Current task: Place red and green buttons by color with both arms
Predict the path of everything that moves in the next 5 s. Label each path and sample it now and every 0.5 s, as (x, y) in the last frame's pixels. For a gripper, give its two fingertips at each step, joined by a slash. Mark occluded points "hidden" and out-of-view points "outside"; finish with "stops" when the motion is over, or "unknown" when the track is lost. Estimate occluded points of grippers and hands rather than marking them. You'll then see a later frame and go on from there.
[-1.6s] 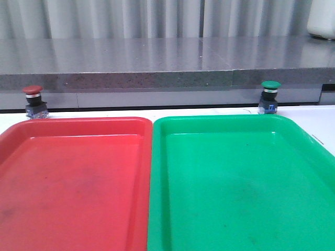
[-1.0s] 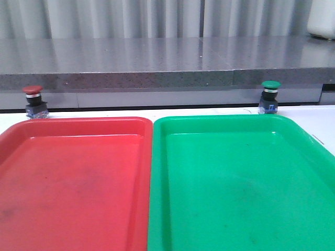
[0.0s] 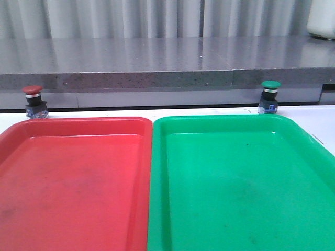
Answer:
red push button: (36, 103) (36, 103) (36, 103) (36, 103) (36, 103) (31, 98) (24, 88) (17, 90) (13, 137) (21, 149) (23, 160)
robot's left gripper: outside outside outside/(21, 84) (24, 119)/(54, 116) (43, 126)/(69, 123) (47, 125)/(61, 124) (29, 90)/(46, 88) (39, 109)/(59, 109) (42, 156)/(62, 158) (48, 173)/(67, 175) (43, 179)/(68, 181)

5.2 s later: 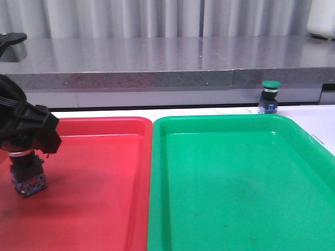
green push button: (269, 98) (269, 98) (269, 98) (269, 98) (269, 98) (269, 98) (269, 98) (272, 98) (278, 70) (271, 90) (263, 138)
robot's left gripper: (41, 178)/(71, 180) (36, 128)/(66, 128) outside outside outside stops
robot's right gripper: outside outside outside outside outside (320, 40)/outside (268, 76)/(296, 76) (257, 94)/(272, 94) (261, 61)/(279, 61) (235, 74)/(255, 72) (232, 136)/(252, 129)

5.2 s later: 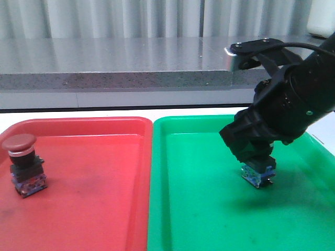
robot's right gripper: (228, 153)/(247, 146) (226, 138)/(254, 128) (295, 60)/(332, 51) outside outside outside stops

